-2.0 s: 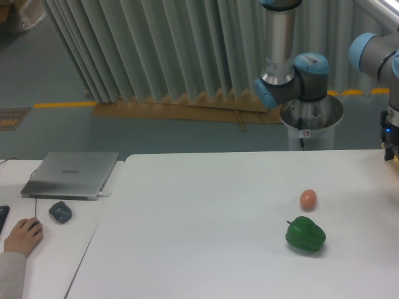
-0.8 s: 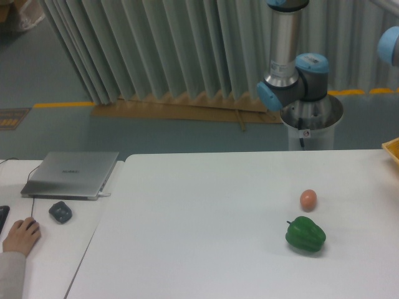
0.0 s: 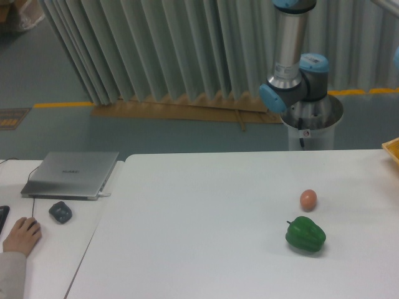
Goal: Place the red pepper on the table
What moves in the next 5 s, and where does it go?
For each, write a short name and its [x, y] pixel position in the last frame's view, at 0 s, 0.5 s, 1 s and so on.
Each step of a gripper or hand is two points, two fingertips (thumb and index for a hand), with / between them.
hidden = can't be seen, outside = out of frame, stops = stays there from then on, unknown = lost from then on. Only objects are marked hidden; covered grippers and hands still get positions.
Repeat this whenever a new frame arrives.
gripper: outside outside outside outside outside outside outside outside outside outside outside/[393, 159]

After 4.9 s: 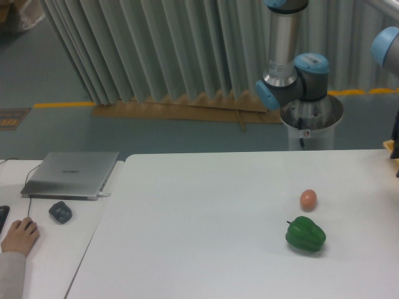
red pepper: hidden hidden hidden hidden hidden hidden hidden hidden [394, 165] [376, 180] [358, 194]
human hand: [9, 231]/[19, 221] [12, 230]/[24, 218] [0, 230]/[4, 219] outside outside outside outside [11, 232]/[22, 221] stops
gripper: outside/[392, 158] outside outside outside outside outside outside outside outside [387, 185]/[382, 172] [372, 202]/[365, 189]

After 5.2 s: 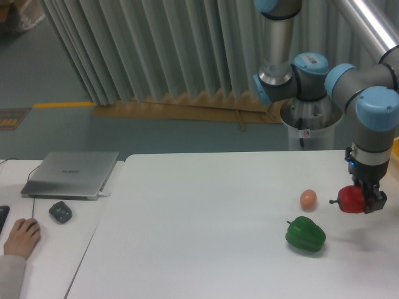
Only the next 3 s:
red pepper: [352, 199] [354, 208] [359, 214] [358, 219] [353, 220] [352, 222] [352, 225]
gripper: [366, 206]/[359, 194] [369, 219]/[361, 207] [375, 222]/[368, 210] [374, 227]/[367, 215] [373, 226]/[365, 213] [367, 227]/[360, 213] [370, 232]/[356, 205]

